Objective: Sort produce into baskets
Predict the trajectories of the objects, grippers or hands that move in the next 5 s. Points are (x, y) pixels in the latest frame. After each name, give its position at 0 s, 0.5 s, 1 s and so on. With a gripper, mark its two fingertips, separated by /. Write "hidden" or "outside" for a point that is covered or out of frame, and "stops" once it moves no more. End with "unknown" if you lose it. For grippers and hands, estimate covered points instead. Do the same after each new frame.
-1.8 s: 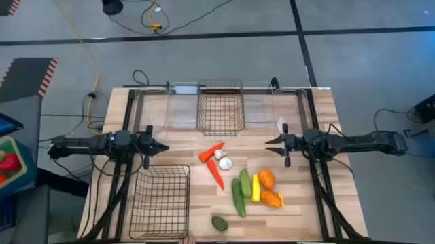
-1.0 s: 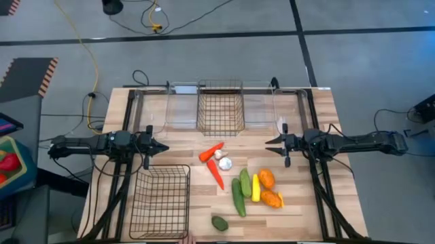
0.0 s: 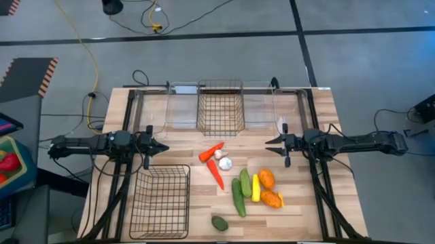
robot's right gripper: (265, 148)/(265, 143) (265, 146)/(265, 141) (268, 139)/(267, 134) (265, 139)/(264, 130) (265, 143)/(263, 133) (262, 144)/(265, 135) (252, 156)/(259, 151) (262, 164)/(272, 160) (262, 173)/(272, 168) (261, 183)/(273, 174) (261, 185)/(273, 177)

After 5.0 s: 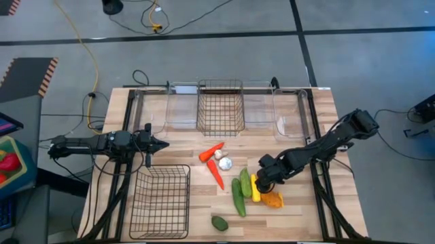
orange potato: hidden hidden hidden (262, 171) (260, 147) hidden hidden (260, 117) stops
robot's left gripper: (169, 146)/(169, 146) (169, 146)/(169, 146) (169, 146)/(169, 146) (169, 146)/(169, 146) (169, 146)/(169, 146) (169, 145)/(169, 145) (169, 145)/(169, 145) (169, 145)/(169, 145) (169, 144)/(169, 144) (166, 132)/(166, 136) (183, 132)/(184, 139)
robot's right gripper: (261, 185)/(273, 177) (259, 186)/(271, 176) (261, 184)/(270, 176) (263, 182)/(272, 175) (254, 155)/(262, 149) (253, 122)/(263, 116) (253, 117)/(263, 111) (254, 119)/(264, 113) (254, 119)/(266, 110) (247, 111)/(259, 101) (238, 125)/(249, 113)

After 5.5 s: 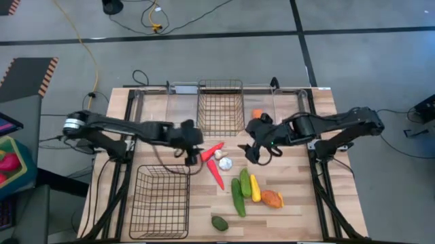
thick carrot: (211, 152) (210, 152) (210, 152) (210, 151) (209, 151) (209, 150) (210, 149) (210, 148) (211, 148) (213, 151) (216, 136)
robot's left gripper: (203, 143)/(204, 150) (201, 151)/(202, 158) (203, 153)/(204, 159) (202, 148)/(205, 157) (205, 146)/(209, 156) (204, 148)/(210, 156) (203, 147)/(210, 155) (203, 149)/(210, 156) (204, 150)/(208, 155) (206, 156)/(209, 160) (208, 146)/(211, 151)
robot's right gripper: (238, 146)/(245, 130) (240, 155)/(246, 138) (240, 155)/(246, 138) (240, 155)/(246, 138) (240, 155)/(246, 138) (240, 155)/(246, 138) (240, 155)/(246, 138) (240, 157)/(246, 140) (249, 162)/(253, 145) (254, 153)/(261, 137) (253, 152)/(260, 136)

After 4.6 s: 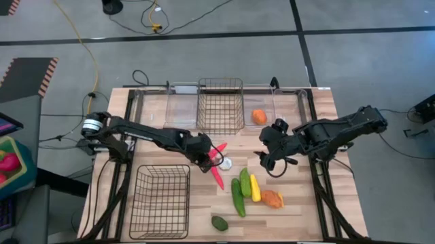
thick carrot: (214, 152) (217, 131) (224, 113) (223, 115) (223, 118) stops
robot's left gripper: (206, 156)/(210, 161) (210, 136)/(213, 141) (217, 117)/(220, 122) (215, 114)/(219, 120) (213, 110)/(219, 118) (217, 120)/(222, 127) (224, 129)/(225, 139) (219, 158)/(215, 169) (217, 164)/(213, 174) (221, 165)/(216, 174) (217, 165)/(212, 173)

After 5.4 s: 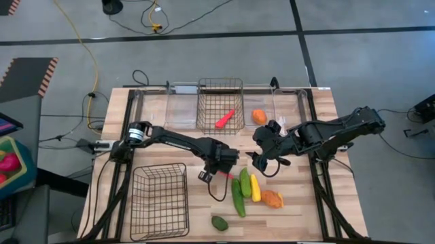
slender carrot: (218, 171) (220, 153) (220, 119) (218, 102) (220, 101) stops
light green gourd: (245, 183) (245, 183) (245, 183) (245, 183) (245, 183) (245, 183) (245, 183) (245, 183) (246, 181) (254, 165) (263, 146)
robot's left gripper: (217, 165)/(215, 169) (217, 152)/(215, 156) (215, 108)/(215, 113) (212, 102)/(212, 107) (212, 97)/(213, 107) (209, 102)/(210, 112) (203, 99)/(205, 110) (192, 114)/(193, 125) (196, 132)/(196, 143) (197, 137)/(197, 148) (197, 141)/(196, 152)
robot's right gripper: (246, 153)/(253, 137) (246, 153)/(253, 137) (246, 153)/(253, 137) (246, 153)/(253, 137) (245, 152)/(254, 138) (245, 158)/(256, 147) (240, 176)/(252, 165) (239, 182)/(251, 173) (240, 179)/(249, 172) (242, 174)/(249, 169) (250, 157)/(257, 153)

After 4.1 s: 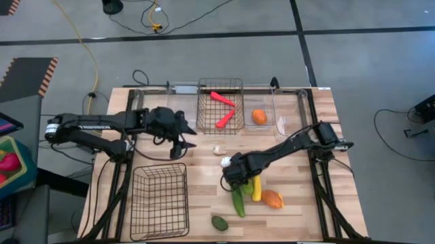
light green gourd: (247, 181) (256, 161) (265, 142) (274, 122) (281, 116) (289, 118) (294, 114) stops
robot's right gripper: (240, 178)/(249, 171) (243, 173)/(249, 168) (254, 150)/(261, 146) (272, 116)/(280, 113) (279, 109)/(287, 105) (279, 114)/(288, 108) (277, 119)/(286, 113) (269, 135)/(278, 129) (258, 149)/(266, 142) (258, 172)/(264, 163) (256, 181)/(261, 171)

